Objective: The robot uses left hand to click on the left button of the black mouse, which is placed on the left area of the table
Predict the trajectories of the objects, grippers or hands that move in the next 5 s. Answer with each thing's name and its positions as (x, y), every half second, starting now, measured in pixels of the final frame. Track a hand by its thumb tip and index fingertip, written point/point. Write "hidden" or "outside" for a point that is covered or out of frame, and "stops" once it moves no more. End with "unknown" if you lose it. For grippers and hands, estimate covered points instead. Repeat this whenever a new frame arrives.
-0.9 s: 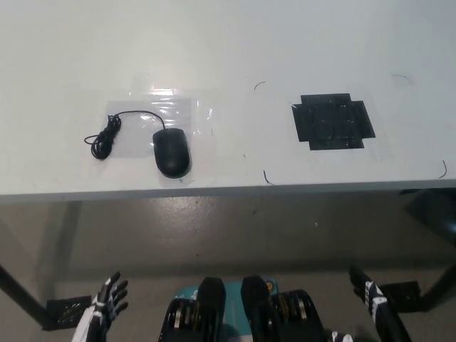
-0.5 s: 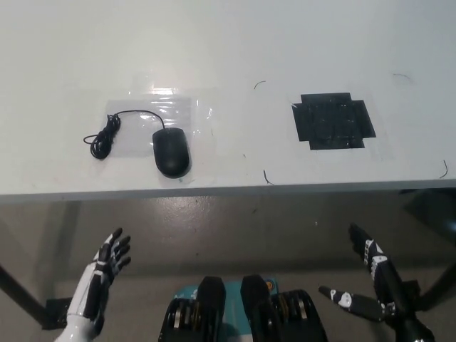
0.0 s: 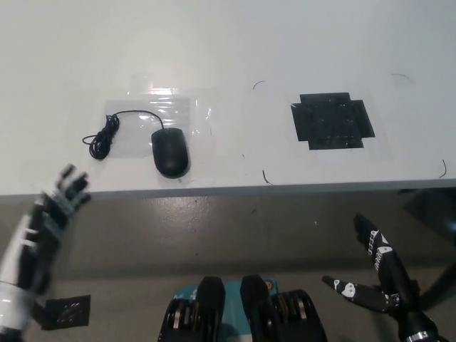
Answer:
left robot hand: (46, 197)/(72, 167) outside (125, 0)/(96, 28) (147, 0)/(136, 33) (171, 22)/(161, 61) (177, 55)/(157, 92) (178, 76)/(155, 109) (187, 93)/(163, 125) (193, 103)/(167, 136) (191, 106)/(164, 137) (187, 108)/(161, 138)
right robot hand: (323, 279)/(358, 214) (324, 279)/(359, 214) (325, 274)/(361, 210) (337, 261)/(374, 194) (343, 249)/(382, 181) (343, 245)/(382, 177) (343, 244)/(383, 177) (343, 244)/(383, 175) (343, 242)/(383, 173) (343, 239)/(383, 170) (345, 237)/(384, 167)

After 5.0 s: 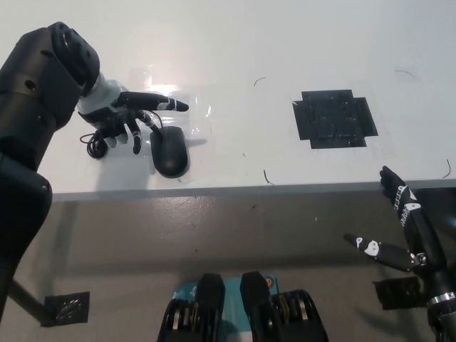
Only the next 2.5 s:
left robot hand: (187, 108)/(161, 138) (189, 108)/(162, 138) (167, 0)/(162, 22) (133, 88)/(130, 104) outside (228, 266)/(219, 296)
right robot hand: (345, 237)/(384, 167) (344, 237)/(383, 167) (346, 244)/(385, 175) (347, 259)/(385, 192) (344, 264)/(380, 199) (343, 262)/(380, 198)

